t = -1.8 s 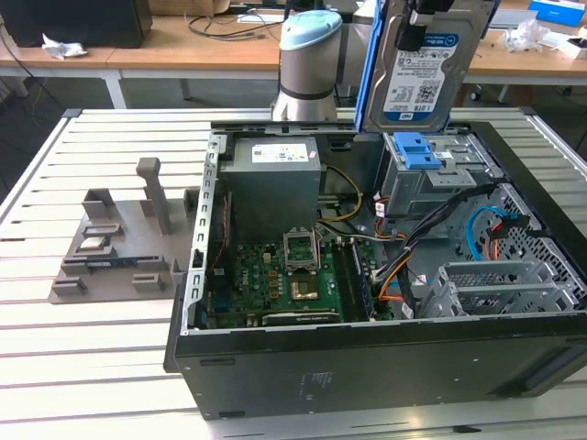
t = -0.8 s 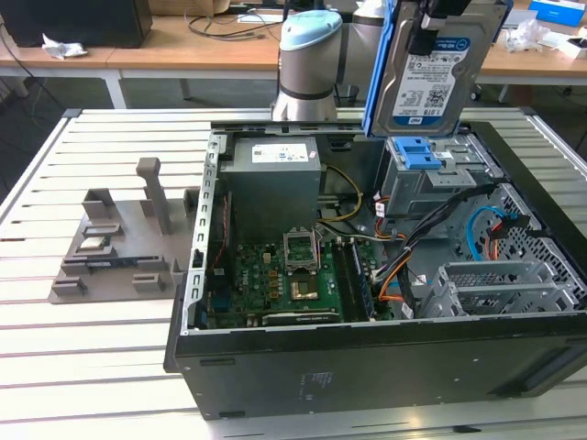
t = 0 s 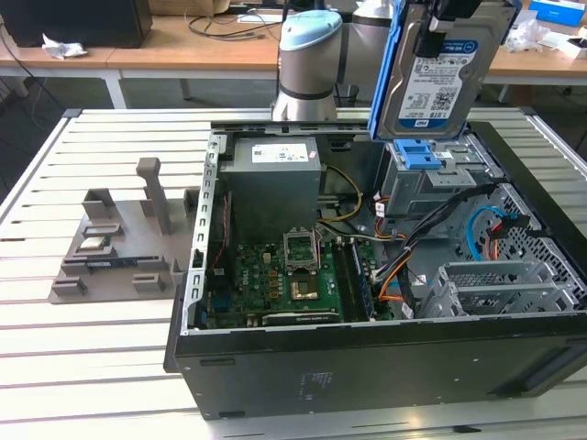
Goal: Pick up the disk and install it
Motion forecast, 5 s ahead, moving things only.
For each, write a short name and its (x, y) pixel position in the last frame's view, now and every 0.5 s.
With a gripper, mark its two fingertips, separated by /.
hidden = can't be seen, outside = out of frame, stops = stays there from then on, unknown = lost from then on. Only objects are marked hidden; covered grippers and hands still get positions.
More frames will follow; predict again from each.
hard disk in blue caddy: (440, 65) (450, 69) (458, 72) (463, 75) (469, 77) (476, 81) (484, 88) (492, 95) (498, 101) (504, 107) (510, 113)
black robot gripper: (427, 57)/(422, 50) (439, 61)/(433, 54) (448, 64)/(441, 58) (454, 66)/(447, 60) (460, 69)/(452, 62) (466, 74)/(459, 66) (473, 81)/(465, 73) (480, 89)/(472, 81) (486, 95)/(478, 86) (493, 101)/(484, 92) (499, 108)/(490, 99)

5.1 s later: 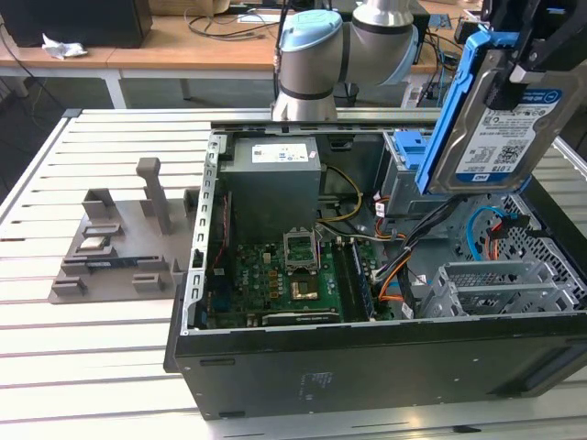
hard disk in blue caddy: (512, 115) (517, 120) (523, 125) (528, 129) (534, 134) (540, 140) (545, 146) (551, 151) (562, 158) (569, 168) (570, 181)
black robot gripper: (501, 109)/(492, 100) (507, 115)/(498, 106) (514, 121)/(504, 111) (519, 126)/(509, 116) (525, 131)/(515, 121) (532, 137)/(521, 127) (538, 143)/(527, 133) (545, 149)/(533, 138) (556, 157)/(544, 145) (563, 167)/(550, 155) (562, 182)/(549, 169)

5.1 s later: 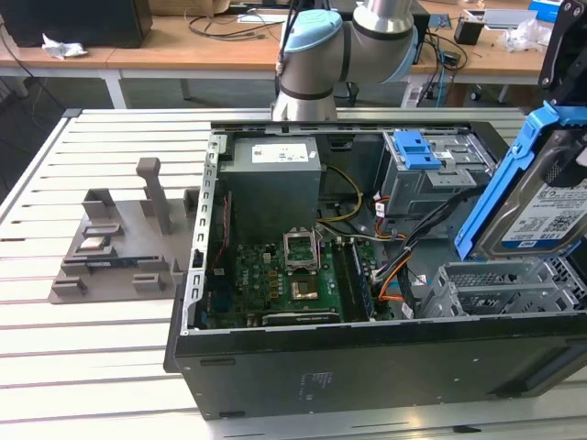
hard disk in blue caddy: (571, 183) (569, 186) (568, 188) (566, 190) (563, 195) (560, 199) (557, 204) (553, 210) (550, 213) (546, 215) (541, 221)
black robot gripper: (562, 185)/(549, 172) (561, 188)/(548, 175) (560, 190)/(547, 177) (559, 193)/(546, 180) (556, 197)/(543, 184) (553, 202)/(541, 189) (550, 207)/(538, 194) (546, 212)/(534, 199) (542, 216)/(530, 203) (539, 218)/(528, 205) (534, 224)/(524, 211)

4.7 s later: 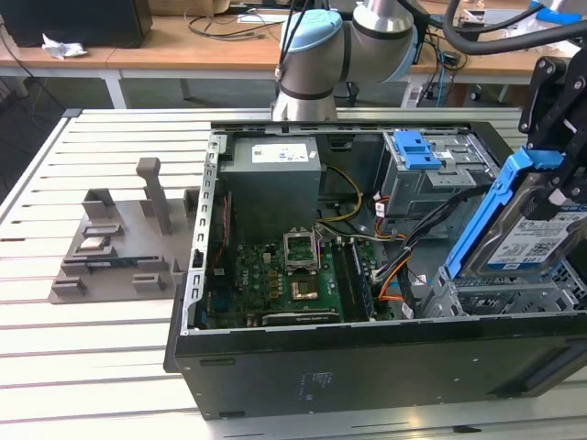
hard disk in blue caddy: (545, 216) (539, 223) (533, 230) (528, 237) (524, 242) (521, 246) (496, 281) (481, 302) stops
black robot gripper: (537, 219)/(526, 206) (532, 227)/(522, 214) (527, 234)/(517, 221) (522, 242)/(512, 229) (518, 247)/(508, 234) (515, 251)/(505, 238) (516, 253)/(499, 227) (515, 252)/(496, 223) (511, 247)/(498, 227) (507, 242)/(500, 231) (509, 241)/(503, 231)

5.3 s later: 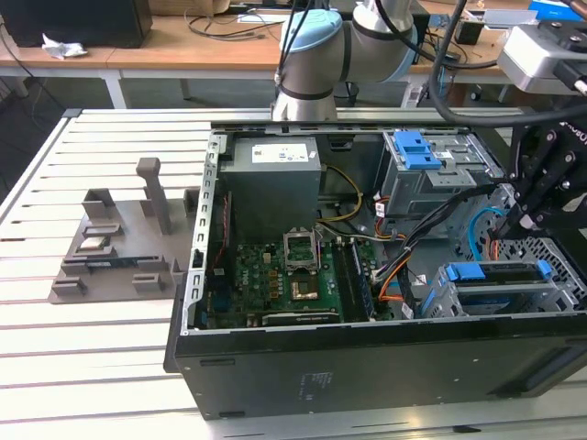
black robot gripper: (511, 240)/(504, 231) (525, 239)/(518, 230) (534, 238)/(526, 229) (534, 239)/(526, 230) (536, 242)/(524, 228) (540, 246)/(522, 226) (546, 246)/(520, 226) (551, 244)/(521, 225) (553, 239)/(528, 215) (547, 236)/(526, 210) (538, 235)/(521, 208)

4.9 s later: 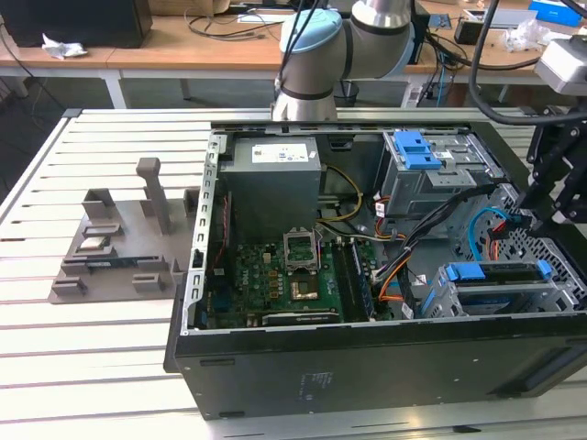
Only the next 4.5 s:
black robot gripper: (539, 235)/(522, 207) (534, 235)/(517, 210) (530, 234)/(514, 213) (527, 231)/(517, 218) (526, 229)/(518, 220) (526, 230)/(518, 221) (525, 233)/(518, 223) (524, 237)/(517, 227) (524, 241)/(517, 232) (523, 245)/(516, 236)

